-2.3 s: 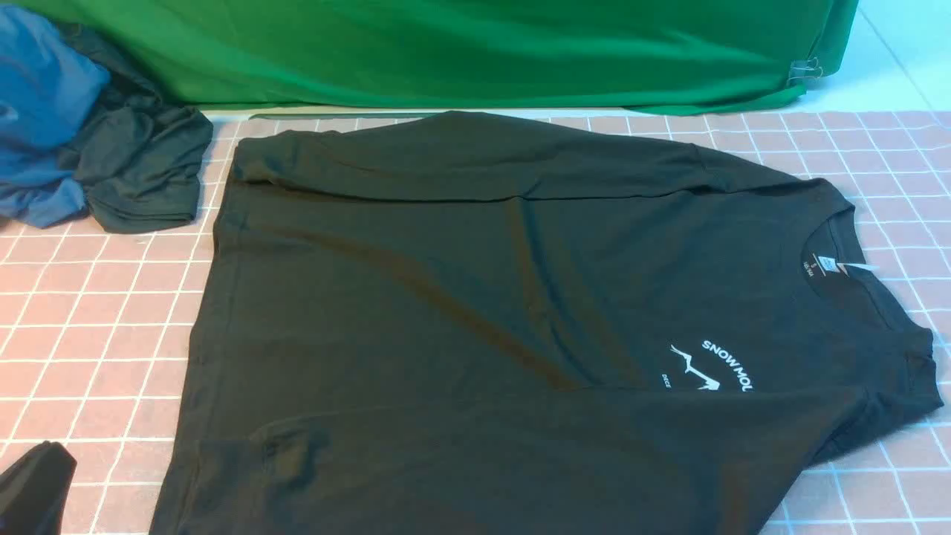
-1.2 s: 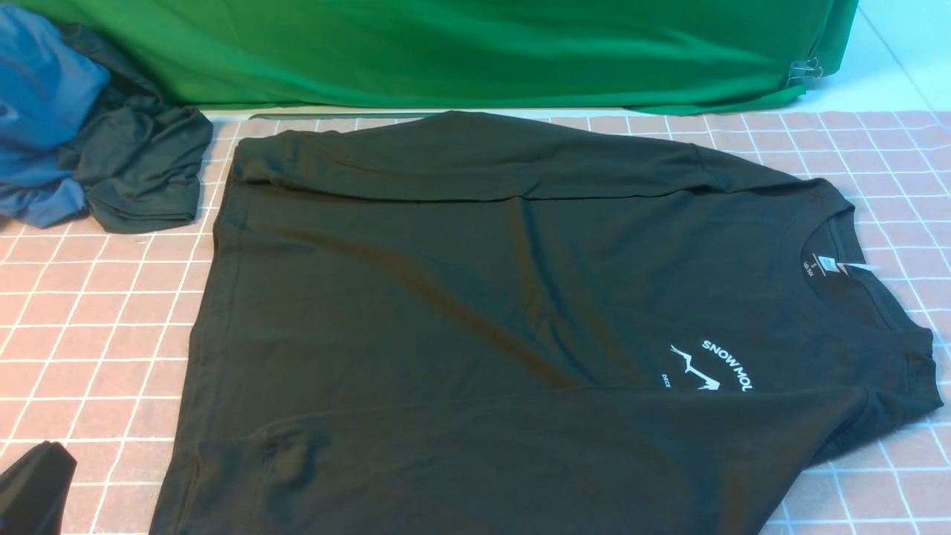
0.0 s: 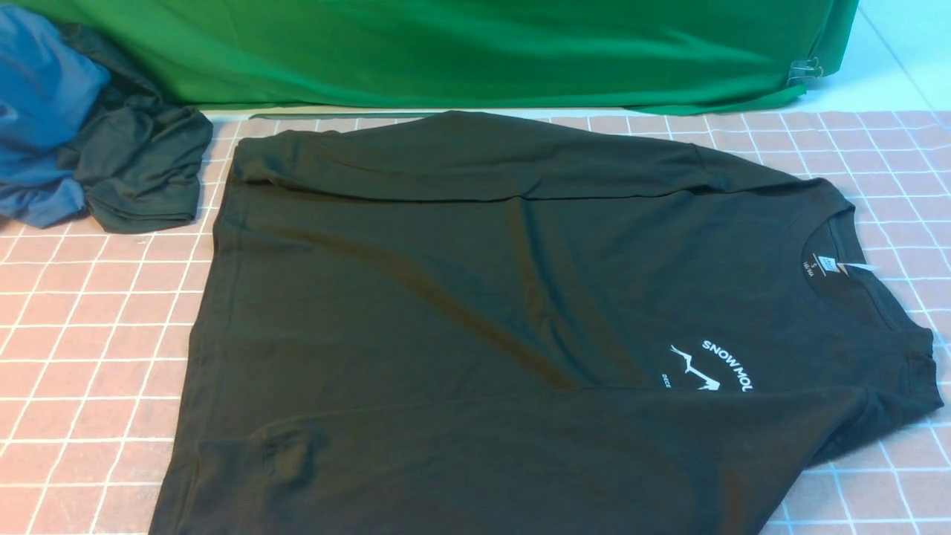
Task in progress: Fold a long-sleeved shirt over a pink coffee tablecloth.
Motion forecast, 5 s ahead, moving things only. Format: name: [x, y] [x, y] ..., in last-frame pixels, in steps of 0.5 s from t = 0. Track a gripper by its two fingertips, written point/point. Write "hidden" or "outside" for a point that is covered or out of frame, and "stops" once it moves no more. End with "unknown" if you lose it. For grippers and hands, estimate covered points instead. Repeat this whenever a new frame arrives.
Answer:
robot's left gripper: outside outside [73, 394]/[75, 393] outside outside outside outside stops
robot's right gripper: outside outside outside [570, 327]/[572, 321] [311, 389]/[329, 331] [233, 450]/[251, 376] [252, 463]/[267, 393] [275, 439]/[276, 434] [275, 354]/[276, 349] [317, 248]/[320, 243] [329, 227]/[332, 222]

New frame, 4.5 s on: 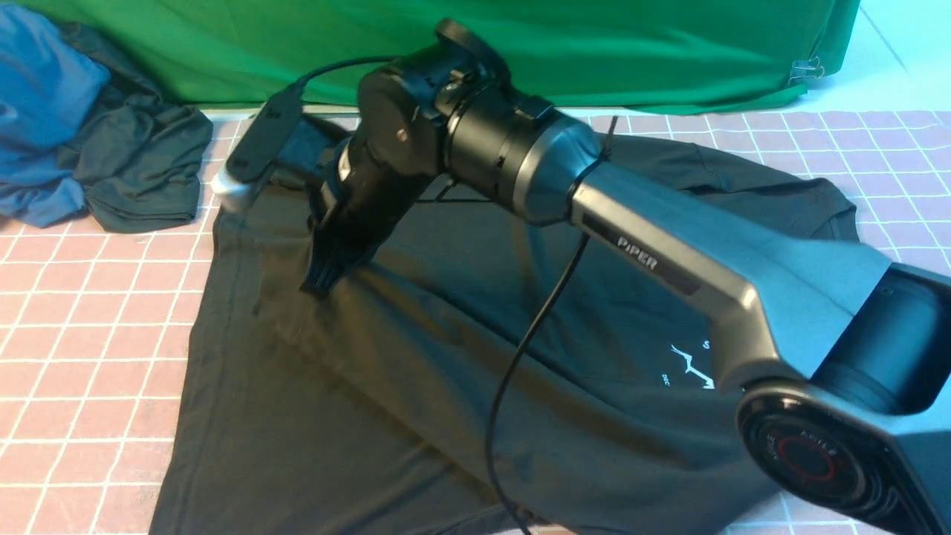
robot's left gripper: outside outside outside [21, 373]/[24, 372] [120, 109]/[123, 108] [206, 108]/[214, 104] [202, 132]/[248, 112] [208, 149]/[257, 130] [228, 166]/[263, 153] [235, 146]/[240, 145] [219, 148]/[251, 142]
robot's right gripper: [317, 248]/[320, 243] [329, 227]/[332, 222] [327, 226]/[361, 181] [520, 16]/[524, 12] [751, 201]/[756, 196] [895, 310]/[899, 305] [931, 309]/[936, 304] stops

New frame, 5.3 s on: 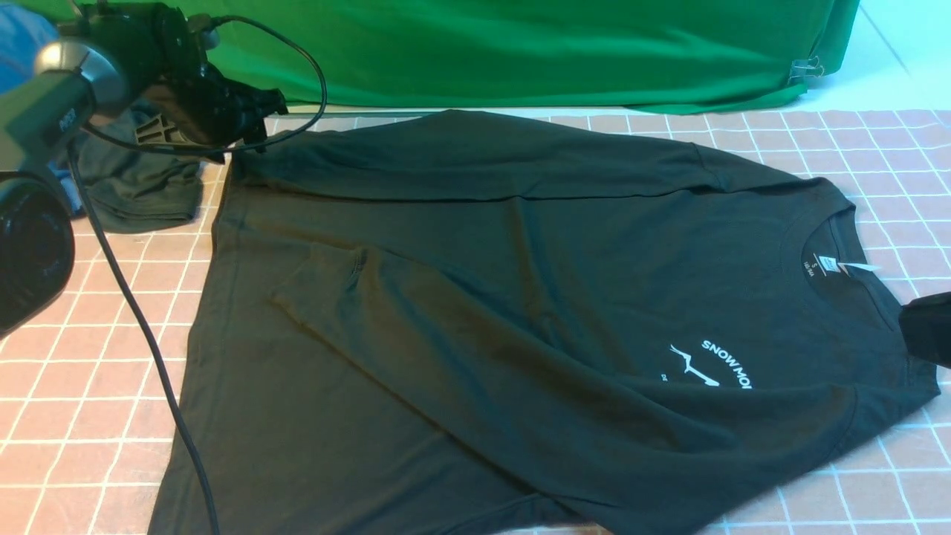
robot's left gripper: [220, 149]/[258, 141] [231, 154]/[262, 147] [241, 164]/[256, 161] [233, 136]/[236, 135] [232, 132]/[235, 131] [203, 105]/[207, 104] [216, 211]/[220, 210] [213, 321]/[217, 320] [213, 380]/[223, 378] [181, 238]/[249, 219] [250, 235]/[307, 219]
robot's right gripper: [927, 311]/[932, 306] [927, 311]/[932, 306] [927, 311]/[932, 306] [927, 310]/[931, 305] [926, 307]/[930, 303] [921, 290]/[925, 285] [919, 283]/[923, 278] [918, 277]/[922, 273] [916, 269]/[920, 264] stops

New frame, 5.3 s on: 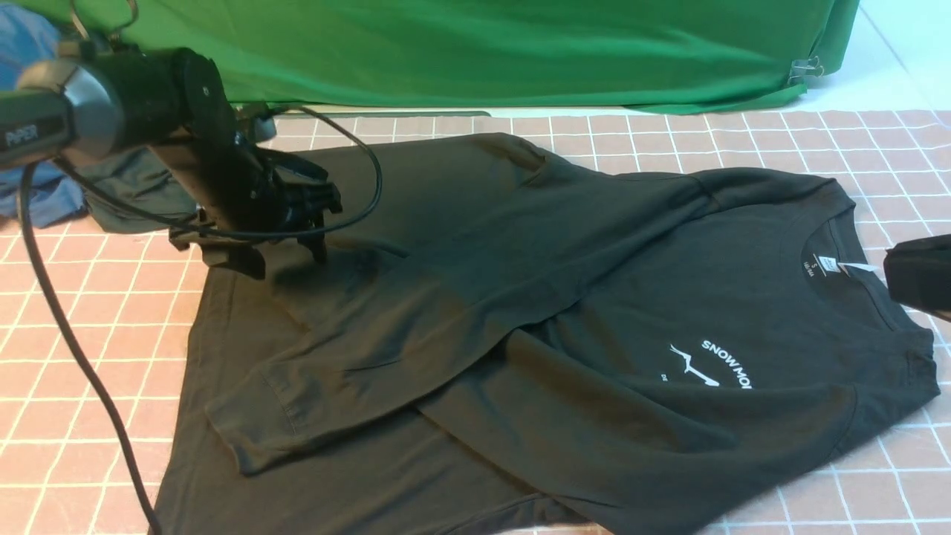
robot's left gripper: [264, 262]/[319, 250] [293, 273]/[331, 267] [296, 260]/[299, 260] [260, 211]/[263, 211] [263, 185]/[267, 185] [209, 150]/[257, 152] [185, 76]/[187, 75] [157, 198]/[159, 197] [102, 217]/[104, 216] [101, 212]/[103, 212] [102, 225]/[104, 224]
robot's right gripper: [913, 254]/[917, 249] [911, 238]/[915, 234] [910, 235]/[914, 230] [909, 229]/[914, 225] [909, 229]/[914, 225] outside [947, 132]/outside [750, 130]/[753, 130] [690, 183]/[693, 182] [672, 179]/[675, 178] [708, 146]/[712, 146]

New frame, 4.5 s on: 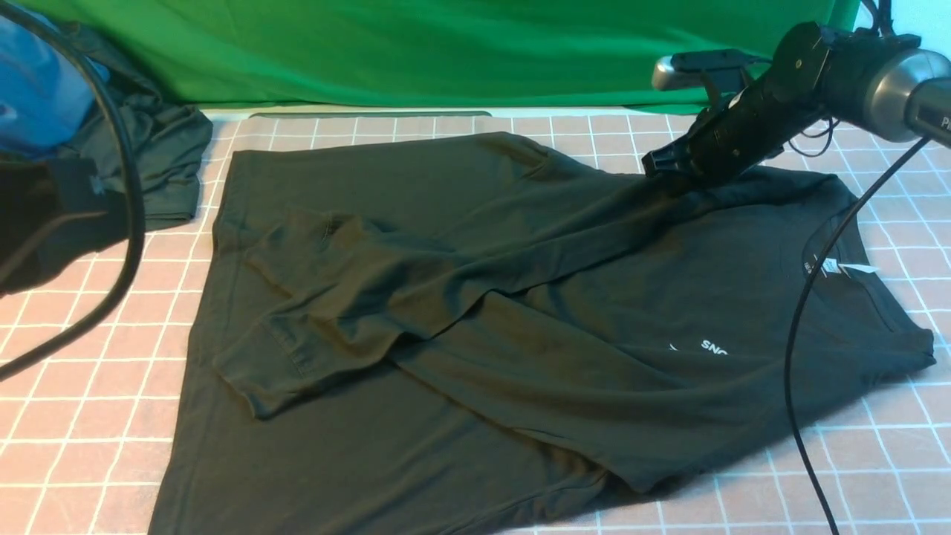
dark long-sleeved shirt: [499, 331] [501, 330] [501, 330] [501, 330] [500, 331] [496, 333] [489, 342] [489, 342] [490, 336] [496, 308] [503, 279]
robot's left gripper: [101, 212]/[103, 212] [102, 225]/[104, 224] [150, 438]/[152, 437] outside outside outside [76, 511]/[82, 510] [76, 508]/[82, 507] [77, 508]/[83, 507] [58, 457]/[63, 455] [94, 350]/[99, 349]
robot's right gripper: [672, 179]/[675, 178] [708, 146]/[712, 146] [842, 106]/[846, 105] [878, 219]/[882, 218] [878, 205]/[883, 204] [909, 231]/[915, 229] [933, 342]/outside [816, 389]/[895, 386] [848, 393]/[853, 392] [895, 363]/[900, 362] [907, 319]/[913, 318]

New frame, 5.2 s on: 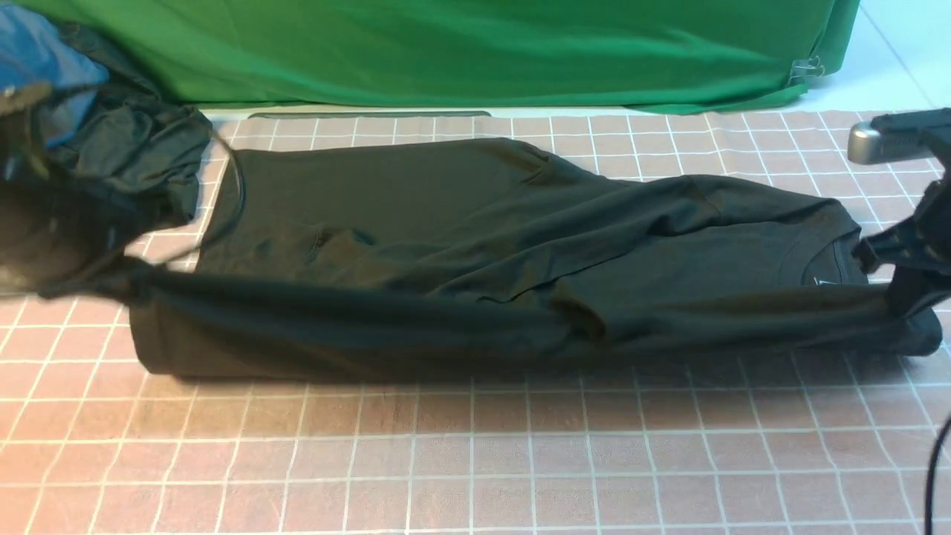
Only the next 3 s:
dark long-sleeved shirt: [505, 267] [510, 256] [511, 241] [510, 227] stops
robot's left gripper: [113, 282]/[118, 280] [177, 178]/[181, 177] [207, 143]/[210, 141] [216, 112]/[219, 110] [223, 99]/[226, 98] stops
robot's right gripper: [902, 294]/[907, 294] [857, 239]/[861, 238] [829, 198]/[833, 197] [811, 177]/[815, 176] [799, 155]/[810, 154] [678, 112]/[682, 111] [537, 207]/[540, 205]

